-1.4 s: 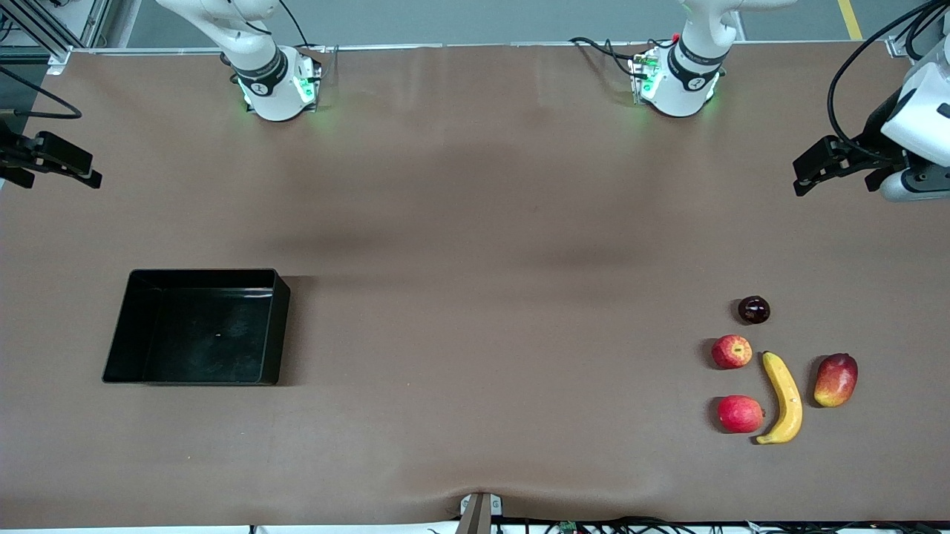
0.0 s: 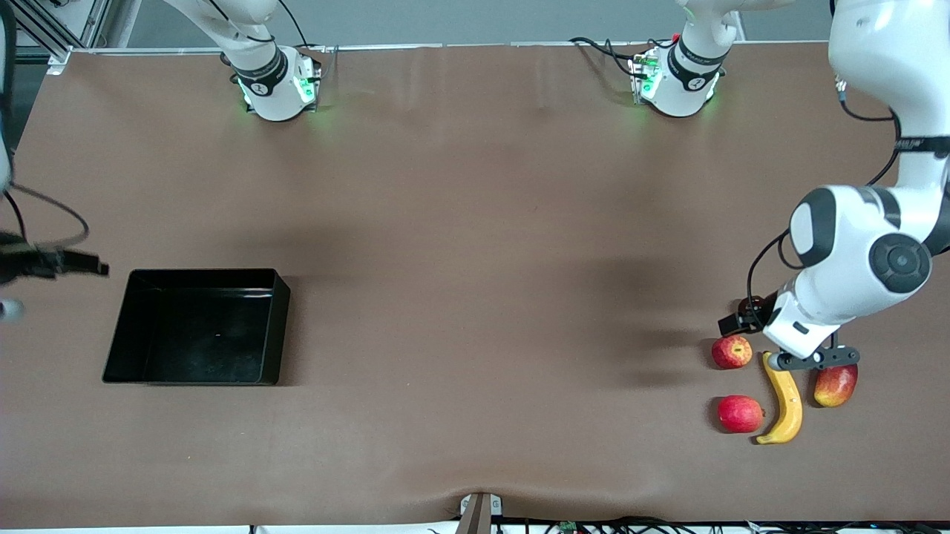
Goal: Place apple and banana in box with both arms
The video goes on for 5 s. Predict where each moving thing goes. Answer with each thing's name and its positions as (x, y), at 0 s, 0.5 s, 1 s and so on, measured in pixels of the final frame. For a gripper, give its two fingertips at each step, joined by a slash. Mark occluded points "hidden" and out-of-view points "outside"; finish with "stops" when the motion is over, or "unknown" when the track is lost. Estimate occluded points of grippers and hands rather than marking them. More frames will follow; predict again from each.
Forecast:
black box: (197, 326) (198, 323) (199, 319) (207, 316) (252, 312) (318, 311) (441, 314) (516, 316) (528, 315) stops
red-yellow apple: (730, 352) (732, 352) (733, 353) (735, 351) (738, 340) (726, 326) (674, 305) (644, 292) hidden hidden hidden
robot's left gripper: (725, 335)/(769, 330) (719, 353)/(762, 350) (721, 360)/(754, 358) (727, 365)/(755, 363) (726, 357)/(757, 355) (727, 337)/(761, 336) (679, 317)/(713, 313) (601, 291)/(634, 286) (571, 301)/(601, 298) (559, 308)/(587, 307) (548, 304)/(582, 303)
robot's right gripper: (56, 274)/(105, 271) (78, 316)/(119, 313) (110, 307)/(125, 305) (126, 304)/(128, 303) (141, 301)/(143, 301) (229, 295)/(231, 294) (367, 286)/(370, 286) (451, 283)/(454, 283) (421, 295)/(450, 297) (295, 297)/(341, 307) (124, 257)/(172, 271)

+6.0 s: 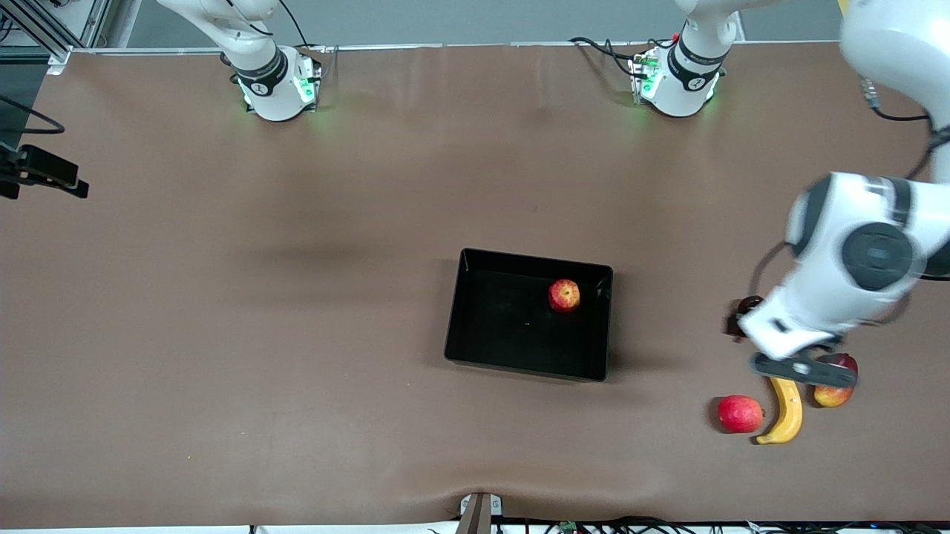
yellow banana: (784, 399) (784, 399) (784, 399) (784, 399) (785, 400) (798, 394) (737, 374) (628, 342) (529, 309) (508, 310) (508, 314)
red pomegranate: (739, 414) (739, 414) (739, 414) (739, 414) (707, 350) (677, 298) (672, 264) (676, 252) (669, 252) stops
robot's left gripper: (738, 338)/(795, 348) (794, 376)/(844, 391) (763, 379)/(802, 389) (769, 382)/(796, 388) (784, 391)/(802, 394) (814, 384)/(833, 388) (756, 361)/(777, 366) (603, 317)/(622, 318) (521, 283)/(538, 282) (507, 292)/(524, 291) (507, 299)/(522, 298)
robot's right gripper: (19, 192)/(83, 191) (39, 181)/(104, 177) (45, 177)/(110, 173) (44, 181)/(109, 176) (43, 182)/(109, 177) stops

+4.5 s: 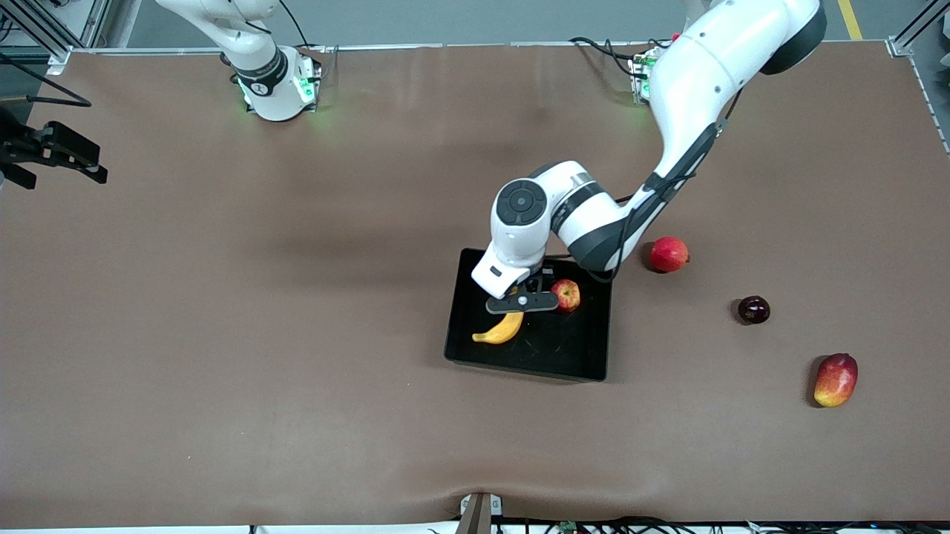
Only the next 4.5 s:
robot's left gripper: (507, 292)/(524, 291) (507, 299)/(522, 298) (500, 313)/(539, 309) (606, 337)/(658, 325) (739, 324)/(798, 316) (795, 280)/(860, 275) (802, 224)/(869, 220) (811, 195)/(878, 192) (809, 195)/(875, 193) (802, 193)/(866, 193)

